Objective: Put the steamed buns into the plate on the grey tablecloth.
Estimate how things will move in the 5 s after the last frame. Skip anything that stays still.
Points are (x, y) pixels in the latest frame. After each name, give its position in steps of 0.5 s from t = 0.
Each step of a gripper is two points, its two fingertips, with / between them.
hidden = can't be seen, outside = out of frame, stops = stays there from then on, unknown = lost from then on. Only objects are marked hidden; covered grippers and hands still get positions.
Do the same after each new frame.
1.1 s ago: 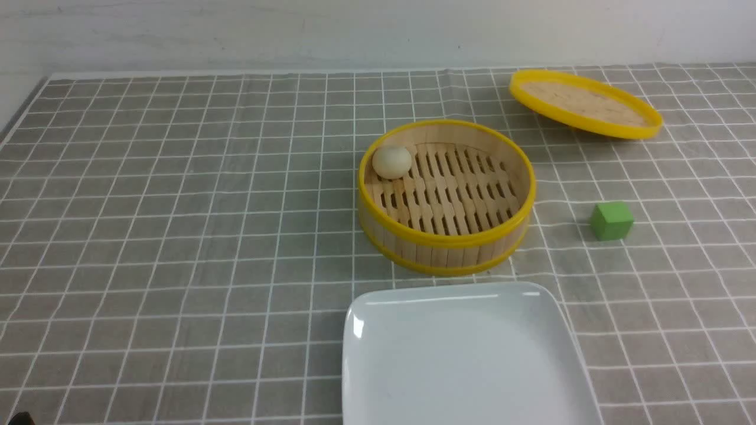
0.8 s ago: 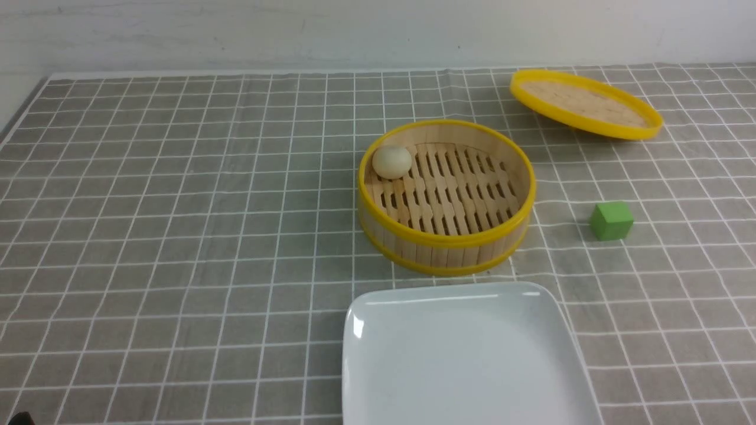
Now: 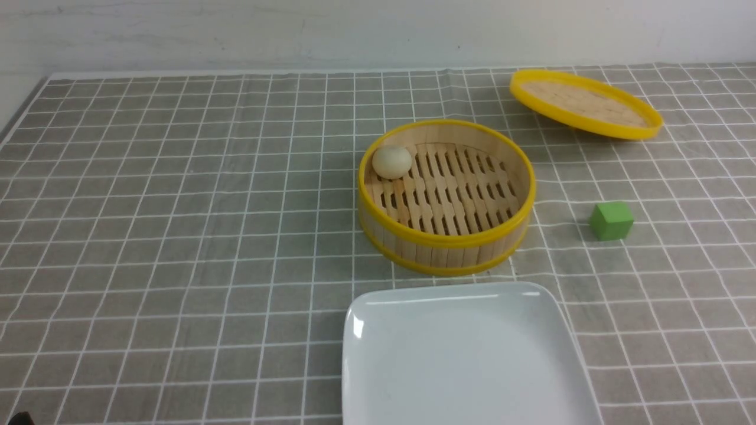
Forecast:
pale round steamed bun: (392, 162) (392, 162) (392, 162) (392, 162) (392, 162) (392, 162) (392, 162) (397, 151) (381, 93) (371, 222) (402, 383)
robot's left gripper: outside (80, 422)/(80, 400) outside (235, 269)/(235, 269) (354, 164)/(381, 164) (377, 151)/(418, 159) (382, 158)/(420, 166) (395, 164)/(398, 164) (401, 60)/(403, 60) (334, 251)/(336, 251) (415, 393)/(420, 394)

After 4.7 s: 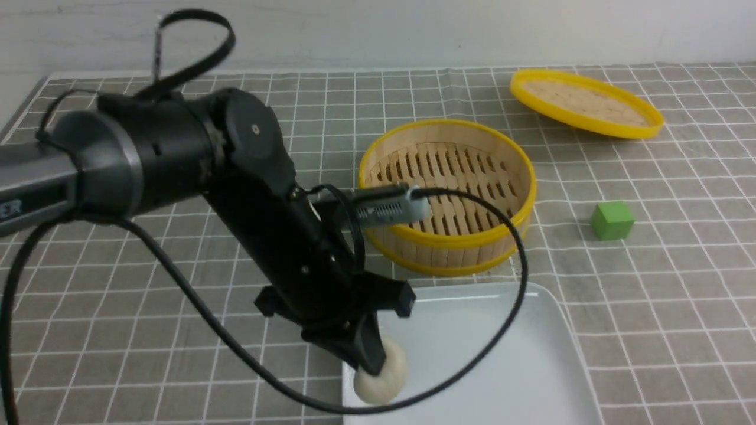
pale round steamed bun: (379, 371) (421, 393) (425, 383) (421, 372) stops
robot's left gripper: (371, 361)/(374, 361) (417, 395)/(433, 399) (372, 320)/(412, 334) (323, 134)/(331, 137) (69, 206)/(69, 206) (102, 359)/(104, 360) (99, 373)/(101, 374) (6, 406)/(11, 406) outside outside outside

